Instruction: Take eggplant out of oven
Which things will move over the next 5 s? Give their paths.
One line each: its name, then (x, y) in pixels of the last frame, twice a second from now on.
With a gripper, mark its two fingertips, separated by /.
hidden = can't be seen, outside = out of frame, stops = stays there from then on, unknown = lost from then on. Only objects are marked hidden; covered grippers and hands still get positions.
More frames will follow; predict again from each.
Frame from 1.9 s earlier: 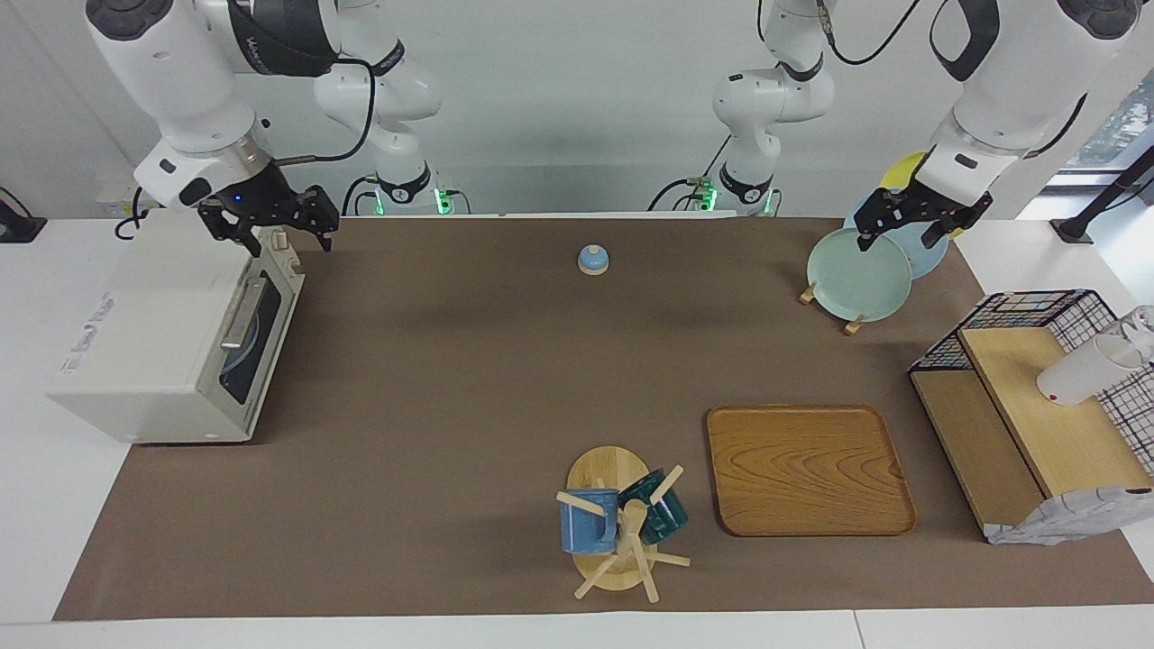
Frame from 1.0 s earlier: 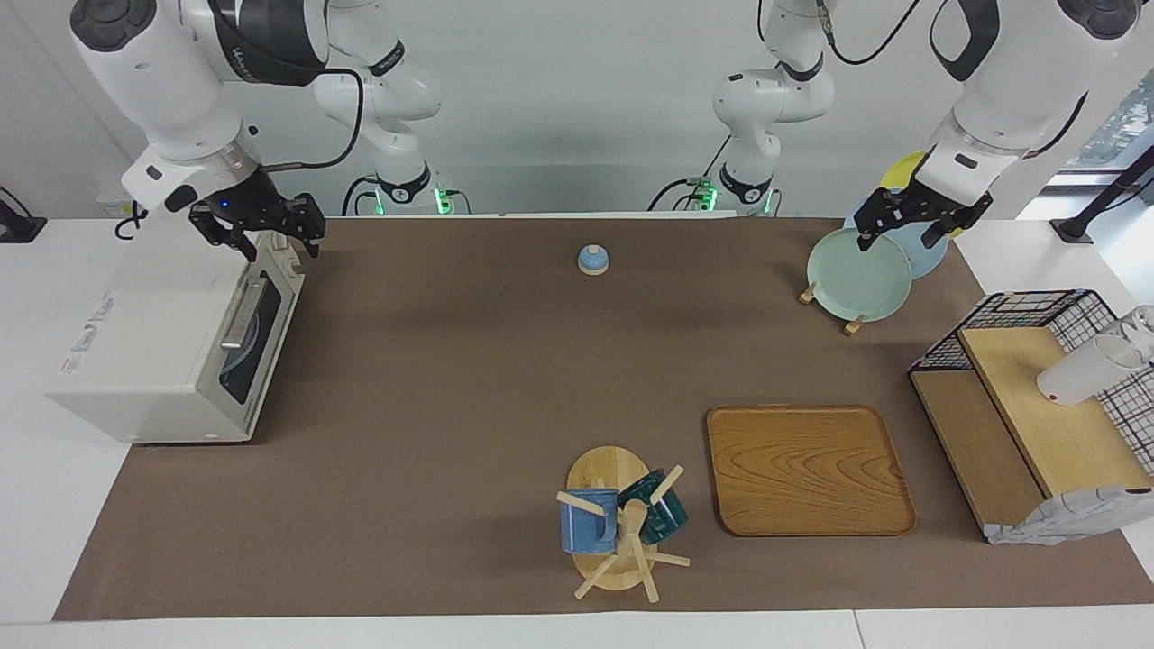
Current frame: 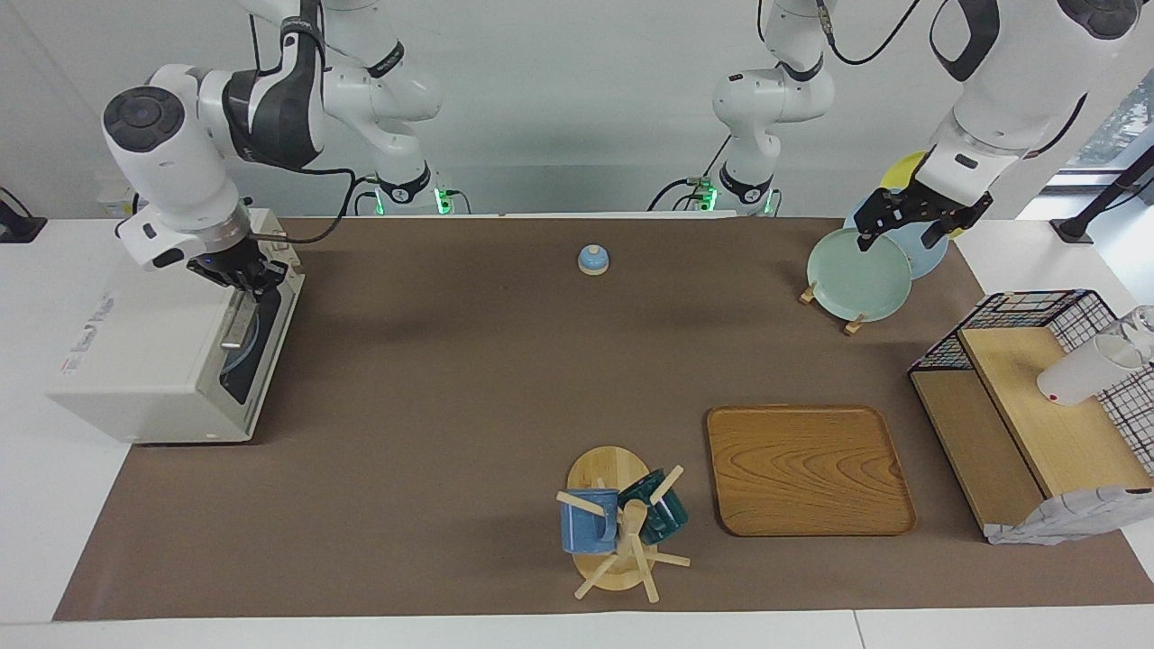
oven door: (256, 337) (269, 340) (282, 344) (303, 354) (314, 362) stops
light blue plate: (229, 337) (229, 337) (229, 337) (240, 338) (251, 341) (256, 343) (257, 343) (258, 344) (324, 341) (446, 329) (531, 324)
dark purple eggplant: hidden hidden (220, 335) (234, 335) (253, 338) (260, 339) (260, 339) (261, 339) (311, 340) (426, 329) (514, 323)
robot's right gripper: (255, 297)/(256, 297) (248, 302)/(249, 302) (298, 313)/(298, 313) (352, 349)/(352, 349) (366, 367)/(367, 367) (333, 347)/(362, 348) (294, 335)/(334, 336) (308, 341)/(327, 341) (357, 330)/(359, 329) (498, 307)/(500, 307) (606, 332)/(607, 333)

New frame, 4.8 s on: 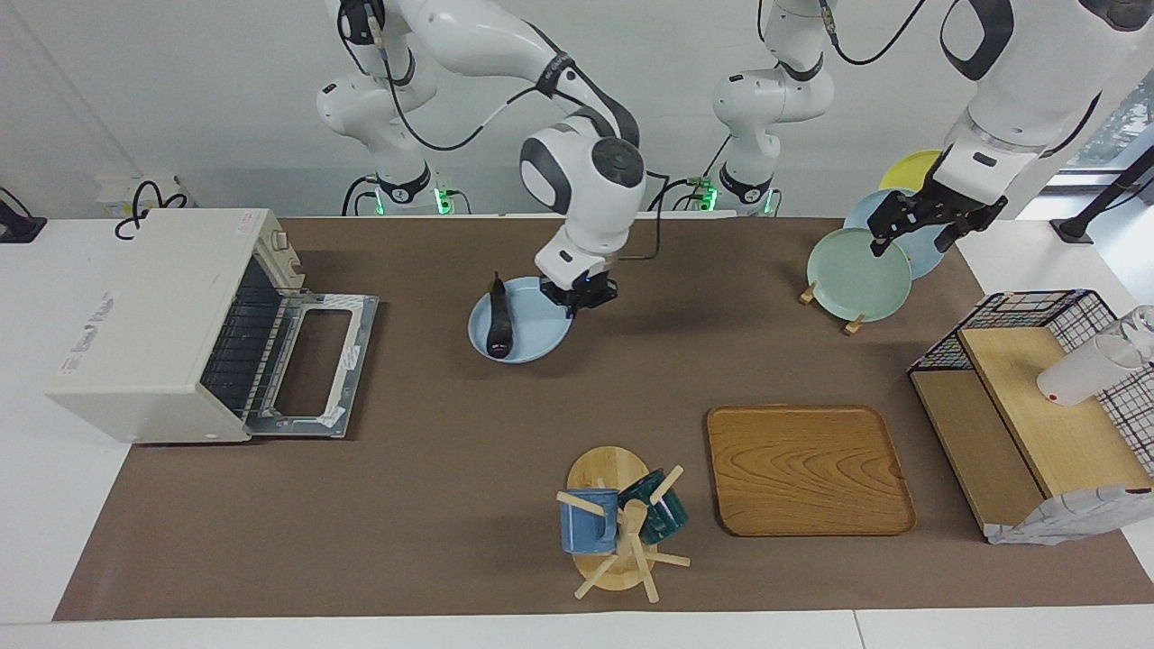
oven door: (316, 364) (316, 364) (316, 364) (316, 364) (316, 364) (316, 364) (313, 362) (291, 351) (257, 337) stops
light blue plate: (519, 321) (546, 329) (572, 337) (599, 344) stops
dark purple eggplant: (499, 319) (533, 328) (567, 336) (600, 344) (598, 342) (599, 344) (598, 343) (599, 344) (599, 345) (601, 347) (618, 353)
robot's left gripper: (880, 250)/(940, 246) (883, 253)/(943, 248) (884, 257)/(943, 252) (873, 263)/(932, 259) (750, 299)/(808, 303) (616, 339)/(668, 346) (587, 356)/(634, 365) (581, 353)/(626, 362) (582, 354)/(624, 362) (591, 358)/(613, 363) (602, 360)/(622, 363)
robot's right gripper: (571, 317)/(572, 317) (630, 339)/(631, 339) (639, 344)/(659, 344) (543, 343)/(543, 343) (408, 361)/(408, 361) (385, 362)/(385, 362) (367, 361)/(367, 361) (338, 333)/(338, 333) (254, 303)/(254, 303) (253, 275)/(288, 275) (258, 245)/(324, 239)

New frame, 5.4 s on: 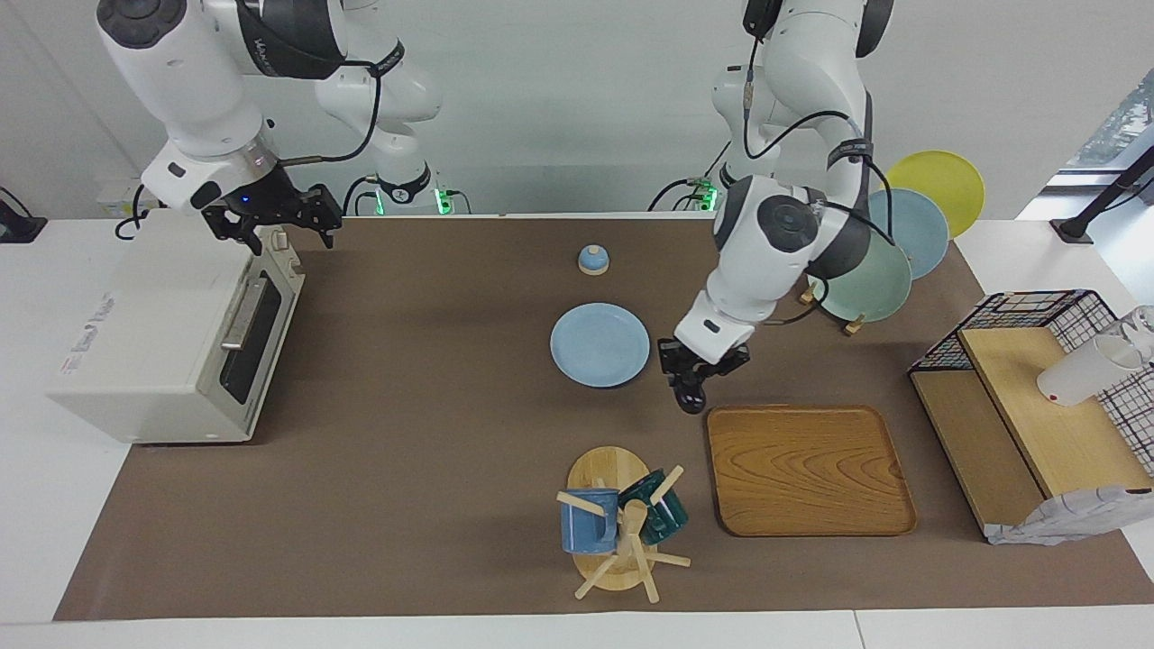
dark purple eggplant: (683, 377) (782, 416) (811, 450) stops
robot's left gripper: (672, 383)/(694, 383) (775, 430)/(795, 428) (808, 465)/(829, 463) (808, 468)/(829, 466) (803, 466)/(848, 464) (819, 444)/(873, 442) (844, 367)/(903, 363) (849, 275)/(910, 271) (834, 259)/(892, 254) (834, 249)/(893, 244) (823, 238)/(879, 234)

